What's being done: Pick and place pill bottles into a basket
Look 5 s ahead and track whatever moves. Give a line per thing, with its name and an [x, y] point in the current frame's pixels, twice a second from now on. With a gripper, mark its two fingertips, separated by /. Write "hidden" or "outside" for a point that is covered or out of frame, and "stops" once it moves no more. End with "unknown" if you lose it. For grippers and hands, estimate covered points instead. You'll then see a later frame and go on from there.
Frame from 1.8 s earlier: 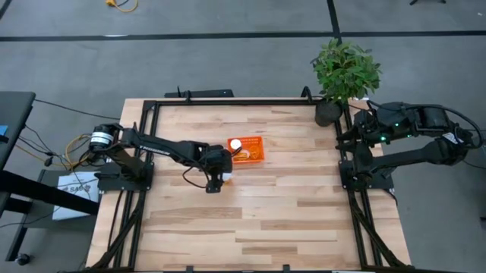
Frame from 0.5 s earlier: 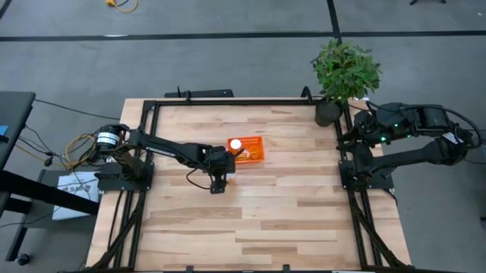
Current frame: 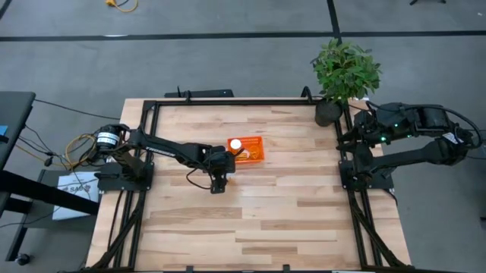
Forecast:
orange pill bottle with white cap: [227, 179] [227, 178] [236, 165] [243, 150] [244, 135] [246, 138] [247, 143] [247, 143] [248, 144] stops
robot's left gripper: [227, 169]/[227, 180] [226, 171]/[227, 181] [235, 163]/[235, 173] [243, 141]/[245, 151] [243, 128]/[246, 138] [247, 130]/[248, 140] [247, 134]/[248, 143] [247, 134]/[249, 144] [247, 136]/[249, 146] [247, 140]/[248, 149] [246, 137]/[247, 150]

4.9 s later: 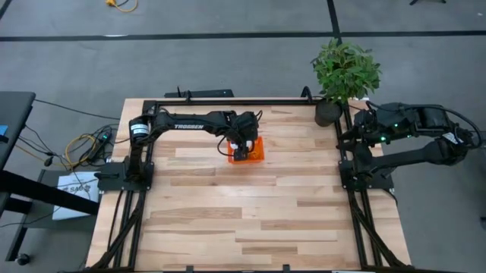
robot's left gripper: [246, 138]/[247, 150] [243, 131]/[244, 144] [232, 112]/[235, 129] [207, 129]/[206, 151] [201, 156]/[196, 173] [196, 159]/[191, 173] [198, 157]/[195, 169] [198, 158]/[197, 170] [199, 161]/[198, 172] [196, 166]/[197, 177] [196, 166]/[197, 177]
robot's right gripper: [335, 147]/[337, 139] [335, 147]/[337, 139] [335, 145]/[337, 137] [335, 150]/[329, 139] [333, 158]/[327, 148] [338, 163]/[332, 154] [323, 168]/[318, 160] stops

